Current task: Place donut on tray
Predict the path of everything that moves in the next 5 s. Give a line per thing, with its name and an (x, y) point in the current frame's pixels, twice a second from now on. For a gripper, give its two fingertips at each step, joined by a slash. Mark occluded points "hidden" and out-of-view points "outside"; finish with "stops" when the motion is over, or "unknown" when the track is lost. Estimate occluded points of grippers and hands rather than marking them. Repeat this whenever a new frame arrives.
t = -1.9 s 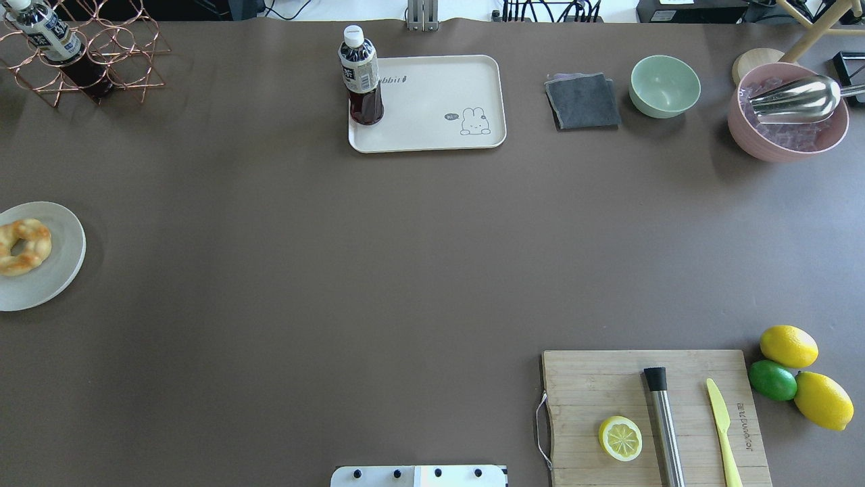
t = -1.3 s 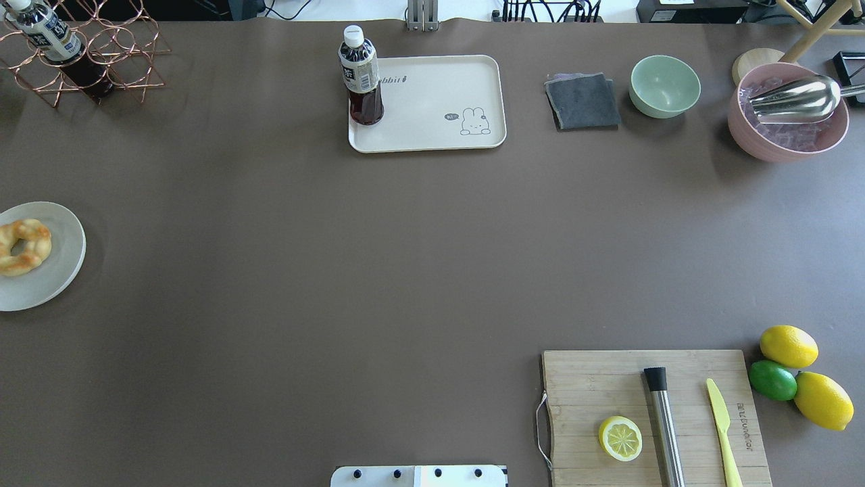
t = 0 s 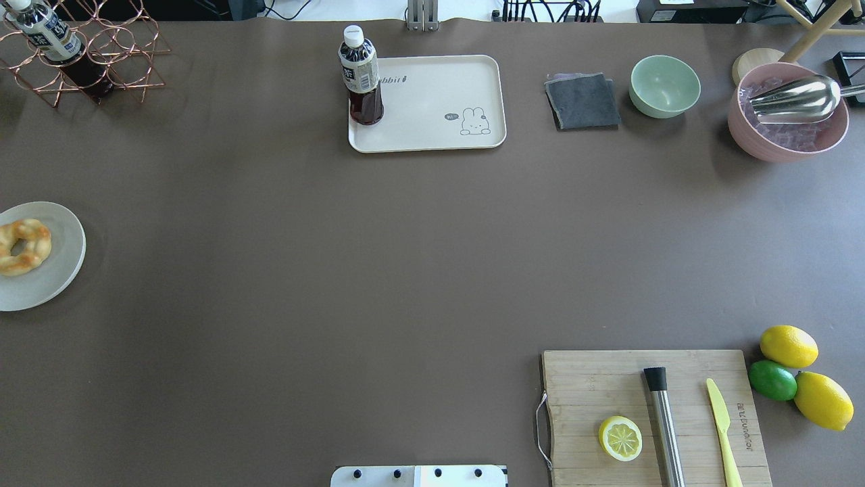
white round plate: (23, 257) (23, 257) (23, 257) (23, 257) (23, 257) (23, 257) (21, 259) (25, 269) (45, 267) (79, 238) (125, 196)
golden twisted donut: (19, 248) (19, 248) (19, 248) (19, 248) (19, 248) (19, 248) (17, 250) (31, 265) (58, 268) (93, 238) (138, 196)
robot's left gripper: outside outside outside outside outside outside outside outside outside/(2, 258) (25, 229)/(27, 228) (63, 196)/(65, 196)

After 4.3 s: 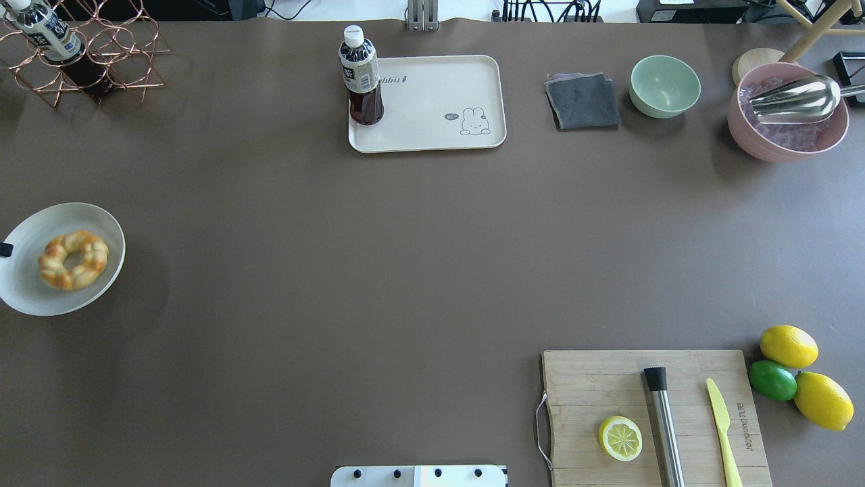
white round plate: (60, 260) (102, 212) (161, 194) (228, 191) (297, 192) (372, 206) (419, 216) (450, 215) (475, 213) stops
golden twisted donut: (73, 260) (116, 212) (174, 193) (240, 189) (307, 188) (378, 200) (423, 208) (451, 207) (475, 205) stops
robot's left gripper: (12, 244)/(14, 244) (45, 209)/(46, 209) (92, 191)/(93, 190) (168, 194)/(170, 194) (255, 205)/(257, 204) (346, 230)/(349, 229) (382, 240)/(384, 240) (396, 239)/(399, 238) (405, 236)/(407, 235) stops
robot's right gripper: outside outside (841, 127)/outside (734, 122)/(784, 127) (659, 144)/(704, 151) (595, 156)/(642, 162) (551, 160)/(600, 171) (526, 189)/(575, 197) (521, 208)/(566, 214) (531, 203)/(566, 209) (535, 202)/(567, 207)

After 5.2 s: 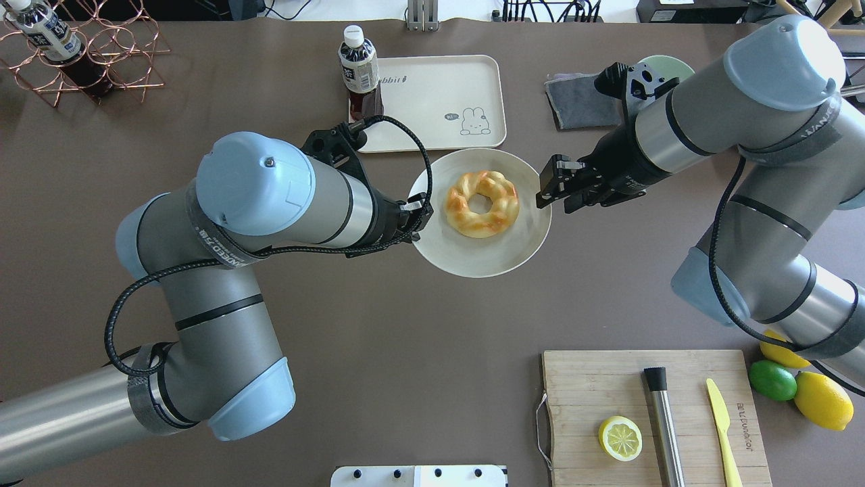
white round plate: (481, 212) (482, 212) (484, 211) (486, 210) (487, 209) (491, 204) (508, 185) (502, 149) (480, 106) (456, 78) (442, 86)
golden twisted donut: (481, 204) (484, 204) (485, 203) (487, 201) (487, 200) (491, 196) (510, 178) (505, 143) (485, 101) (461, 75) (446, 84)
robot's left gripper: (412, 235)/(413, 234) (413, 234)/(415, 233) (416, 233)/(418, 232) (416, 233)/(418, 232) (409, 236)/(426, 229) (385, 238)/(438, 215) (357, 218)/(411, 195) (338, 205)/(391, 183) (326, 198)/(379, 177) (312, 191)/(365, 172) (307, 188)/(360, 170)
robot's right gripper: (536, 202)/(566, 207) (545, 203)/(553, 204) (543, 206)/(549, 207) (546, 205)/(548, 205) (545, 204)/(548, 204) (551, 199)/(553, 199) (571, 183)/(573, 184) (545, 135)/(547, 136) (516, 96)/(517, 97) (496, 93)/(498, 94) (484, 101)/(485, 102)

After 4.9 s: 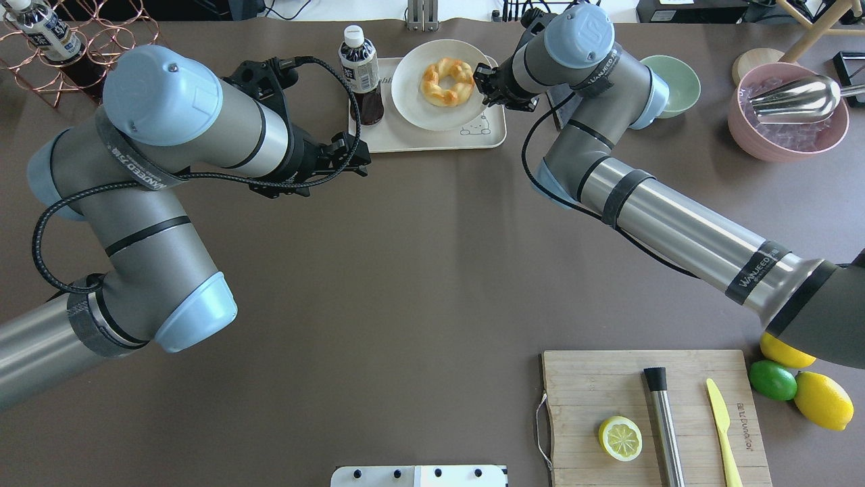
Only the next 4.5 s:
robot's left gripper: (308, 188)/(360, 170) (307, 187)/(359, 170) (303, 182)/(355, 164) (253, 170)/(309, 158) (111, 154)/(173, 152) outside outside outside outside outside
robot's right gripper: (485, 101)/(486, 102) (473, 98)/(491, 107) (478, 76)/(518, 95) (565, 77)/(612, 86) (702, 133)/(758, 132) outside outside outside outside outside

